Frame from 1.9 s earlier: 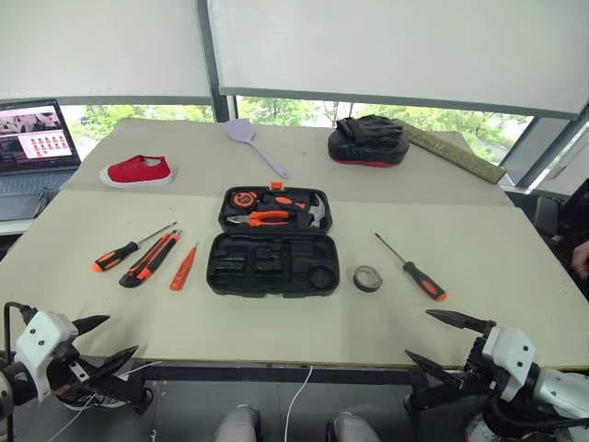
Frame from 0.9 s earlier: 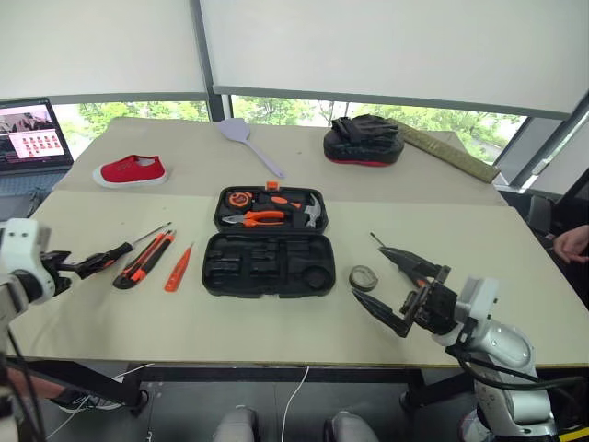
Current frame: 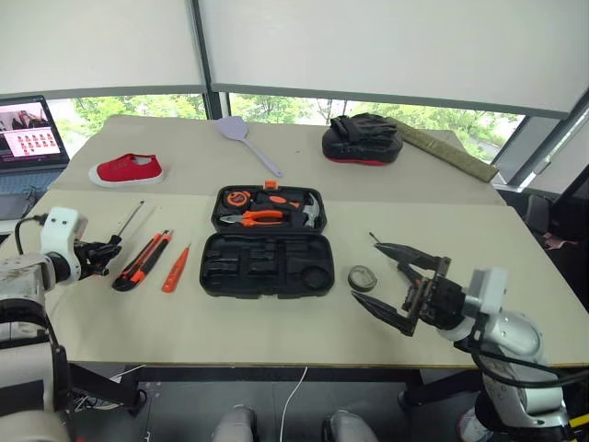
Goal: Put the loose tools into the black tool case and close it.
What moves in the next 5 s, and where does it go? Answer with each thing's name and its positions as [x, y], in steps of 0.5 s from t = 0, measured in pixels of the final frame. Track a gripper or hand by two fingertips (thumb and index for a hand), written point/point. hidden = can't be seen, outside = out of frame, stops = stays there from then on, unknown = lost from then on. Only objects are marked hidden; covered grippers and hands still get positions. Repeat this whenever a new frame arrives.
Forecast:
black and orange screwdriver: [112, 241] [247, 247] [260, 238] [262, 240] [262, 240] [265, 240] [265, 243] [263, 244] stops
orange voltage tester pen: [176, 270] [181, 268] [186, 266] [186, 266] [186, 266] [188, 266] [188, 267] [187, 269] [185, 270] stops
orange and black utility knife: [143, 262] [148, 260] hidden hidden hidden [156, 256] [156, 258] [155, 260] [154, 262] [151, 263] [149, 263]
left gripper: [118, 245]/[121, 249] [241, 244]/[243, 250] [250, 236]/[252, 241] [253, 236]/[254, 243] [252, 234]/[255, 241] [259, 234]/[261, 240] [238, 251]/[244, 265] [192, 274]/[205, 303] [172, 293]/[188, 330] [189, 292]/[205, 332] [206, 291]/[223, 333]
right gripper: [374, 244]/[350, 291] [387, 235]/[371, 275] [393, 243]/[371, 283] [395, 248]/[372, 287] [396, 257]/[373, 294] [397, 265]/[374, 299] [427, 278]/[400, 309] [477, 295]/[443, 321] [493, 312]/[459, 332] [461, 293]/[436, 309] [430, 274]/[414, 285]
human hand on the right: [547, 238]/[550, 247] [548, 240]/[554, 250] outside outside [552, 243]/[559, 255] [554, 245]/[559, 257] outside outside outside outside outside

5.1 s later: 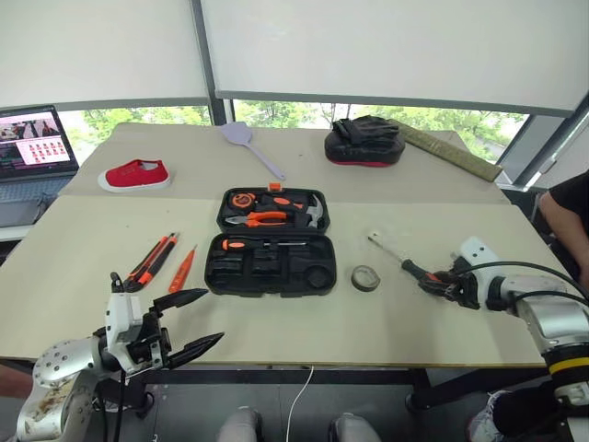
black and orange screwdriver: [259, 244] [254, 244] [248, 244] [248, 244] [248, 244] [248, 244] [244, 245] [240, 246] [233, 247] [241, 246] [247, 244]
black and orange screwdriver: [410, 269] [349, 259] [287, 249] [278, 249] [278, 250] [276, 250] [273, 250] [271, 250] [264, 253] [272, 253] [276, 251]
orange voltage tester pen: [181, 272] [176, 273] [170, 274] [170, 274] [170, 274] [169, 274] [165, 276] [161, 277] [155, 280] [162, 278] [168, 273]
orange and black utility knife: [150, 262] [144, 263] [138, 264] [138, 264] [138, 264] [137, 265] [131, 268] [127, 271] [120, 275] [127, 272] [134, 266]
roll of tape: [364, 278] [360, 276] [355, 274] [355, 274] [355, 274] [354, 274] [351, 274] [348, 273] [341, 272] [350, 275] [352, 274]
black tool case: [271, 243] [266, 242] [260, 241] [260, 241] [260, 241] [260, 241] [256, 242] [252, 242] [245, 244] [254, 244] [259, 241]
left gripper: [209, 290]/[225, 332] [194, 277]/[218, 310] [179, 264]/[210, 288] [183, 271]/[214, 296] [183, 276]/[213, 302] [175, 271]/[206, 295] [174, 279]/[206, 300] [180, 274]/[213, 294] [173, 273]/[206, 291] [78, 300]/[121, 309] [57, 321]/[100, 325]
right gripper: [430, 274]/[418, 284] [366, 259]/[359, 269] [302, 244]/[301, 254] [294, 244]/[294, 254] [291, 241]/[291, 251] [275, 228]/[274, 237] [270, 243]/[270, 249] [267, 246]/[267, 251] [262, 246]/[262, 251] [300, 225]/[293, 247] [340, 257]/[331, 301]

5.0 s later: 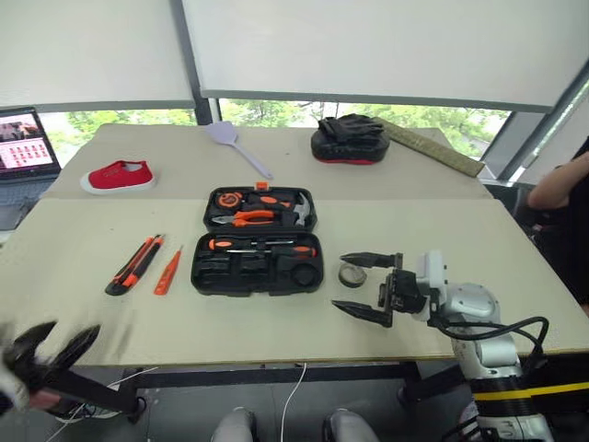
orange voltage tester pen: [168, 273] [162, 277] [163, 273] [188, 262] [228, 250] [232, 254] [236, 258] stops
left gripper: [57, 321]/[100, 325] [140, 279]/[170, 281] [157, 274]/[173, 276] [182, 262]/[188, 267] [217, 248]/[219, 258] [224, 251]/[225, 260] [230, 253]/[230, 262] [234, 254]/[235, 261] [238, 256]/[239, 261] [156, 280]/[175, 284] [24, 320]/[73, 324]
right gripper: [340, 257]/[331, 301] [323, 244]/[318, 294] [324, 246]/[319, 295] [326, 237]/[321, 287] [332, 228]/[326, 277] [339, 238]/[332, 285] [344, 245]/[337, 291] [346, 250]/[338, 295] [348, 255]/[339, 299] [345, 253]/[334, 298] [340, 248]/[326, 296]
human hand on the right: outside [537, 242]/[543, 253] [547, 256]/[558, 274] [551, 257]/[566, 276] [561, 262]/[578, 283] [569, 272]/[582, 290] [572, 278]/[583, 295] [577, 279]/[583, 294] [581, 280]/[583, 294] [579, 278]/[580, 292] [575, 274]/[574, 289]

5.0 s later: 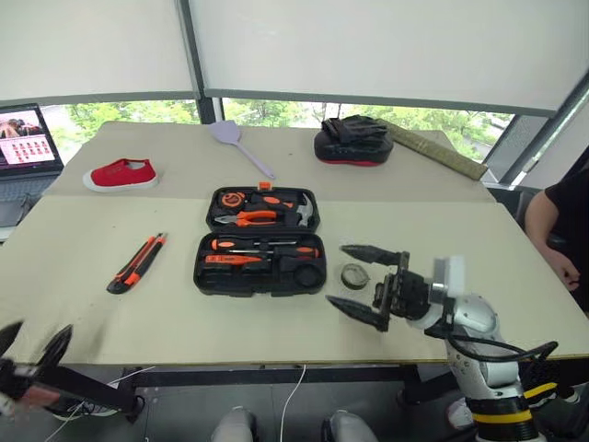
orange and black utility knife: [137, 264] [136, 264] [132, 264] [195, 236] [247, 274] [246, 274] [249, 277] [251, 279] [252, 280] [245, 282] [244, 283]
left gripper: [24, 320]/[73, 324] [65, 273]/[106, 277] [118, 263]/[137, 267] [190, 233]/[195, 253] [228, 268]/[230, 280] [228, 269]/[230, 280] [240, 268]/[242, 277] [252, 267]/[254, 274] [259, 269]/[261, 274] [246, 277]/[247, 282] [239, 283]/[240, 287]
right gripper: [340, 248]/[326, 296] [336, 250]/[321, 296] [335, 245]/[319, 293] [349, 250]/[335, 299] [362, 251]/[349, 297] [364, 257]/[351, 302] [363, 257]/[349, 301] [362, 257]/[348, 301] [362, 258]/[347, 301] stops
human hand on the right: [575, 274]/[574, 289] [575, 274]/[574, 289] [577, 274]/[575, 288] [579, 281]/[577, 296] [572, 275]/[572, 288] [572, 275]/[572, 288] [573, 275]/[572, 288] [573, 275]/[572, 288] [572, 274]/[571, 287] [564, 270]/[563, 283] [566, 270]/[565, 284]

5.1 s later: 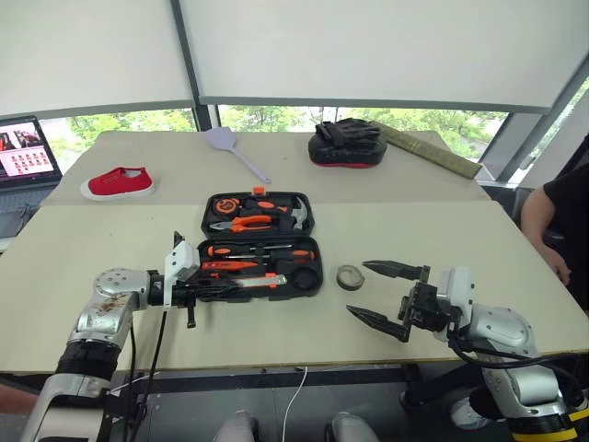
roll of tape: [350, 277] [356, 278] [353, 279] [356, 280] [359, 280] [355, 280] [355, 281] [357, 280] [354, 277] [352, 275] [331, 271]
left gripper: [237, 284]/[239, 288] [255, 275]/[256, 280] [254, 280]/[256, 285] [257, 283]/[258, 287] [263, 266]/[265, 271] [254, 269]/[257, 274] [211, 281]/[219, 298] [173, 293]/[186, 331] [202, 286]/[213, 327] [205, 282]/[219, 321] [207, 285]/[222, 322]
right gripper: [362, 263]/[346, 306] [362, 263]/[345, 306] [360, 263]/[344, 306] [360, 263]/[344, 306] [360, 267]/[343, 309] [364, 268]/[347, 310] [393, 279]/[374, 318] [412, 292]/[395, 329] [371, 282]/[364, 316] [349, 275]/[344, 294] [329, 272]/[322, 281]
human hand on the right: [567, 271]/[566, 285] [576, 276]/[575, 290] [576, 274]/[575, 287] [579, 276]/[578, 289] [582, 280]/[580, 293] [576, 275]/[575, 288] [575, 274]/[573, 287] [576, 275]/[574, 287] [572, 270]/[571, 282] [572, 269]/[571, 281] [564, 260]/[563, 272]

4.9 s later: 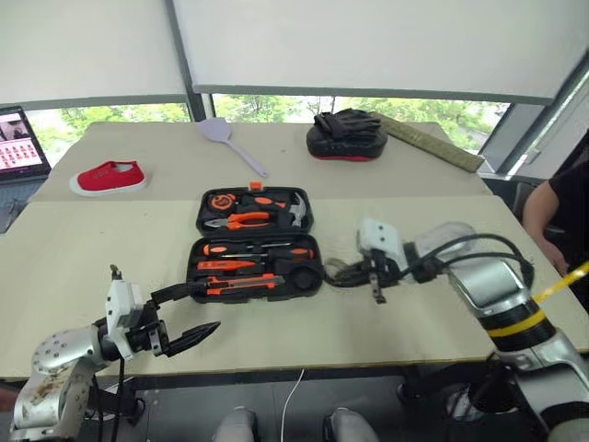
black and orange screwdriver: [241, 248] [245, 247] [245, 247] [240, 248] [252, 252] [258, 284] [258, 285] [258, 285] [258, 285] [257, 283] [254, 276]
black and orange screwdriver: [272, 254] [275, 253] [275, 253] [271, 254] [283, 257] [289, 292] [290, 295] [290, 296] [290, 296] [289, 294] [286, 287]
orange voltage tester pen: [227, 265] [230, 263] [230, 263] [225, 265] [239, 270] [242, 303] [242, 306] [242, 307] [242, 307] [241, 304] [239, 296]
orange and black utility knife: [242, 284] [245, 283] [245, 283] [240, 285] [254, 289] [256, 328] [255, 331] [255, 332] [255, 332] [254, 329] [251, 320]
roll of tape: [337, 271] [309, 270] [306, 275] [303, 276] [318, 278] [328, 321] [328, 326] [328, 328] [328, 328] [326, 324] [321, 316]
black tool case: [255, 245] [257, 244] [257, 244] [253, 245] [266, 249] [271, 281] [272, 283] [272, 285] [272, 285] [271, 282] [267, 275]
left gripper: [206, 285]/[221, 322] [210, 285]/[226, 322] [196, 267]/[219, 299] [172, 229]/[176, 231] [204, 240]/[207, 243] [212, 270]/[214, 274] [184, 263]/[199, 275] [189, 247]/[202, 257] [215, 245]/[215, 251] [214, 246]/[215, 252] [203, 245]/[205, 250]
right gripper: [335, 273]/[327, 280] [307, 272]/[301, 284] [301, 265]/[296, 298] [332, 224]/[330, 227] [325, 239]/[324, 243] [339, 271]/[339, 277] [360, 264]/[352, 280] [348, 251]/[340, 266] [325, 244]/[326, 250] [327, 248]/[327, 253] [333, 245]/[332, 252]
human hand on the right: [565, 263]/[564, 276] [559, 246]/[558, 257] [538, 245]/[560, 261] [534, 243]/[555, 260] [543, 247]/[557, 261] [548, 246]/[562, 256] [555, 214]/[553, 218] [531, 192]/[521, 190] [505, 199]/[494, 194] [503, 198]/[492, 193] [500, 194]/[489, 190]

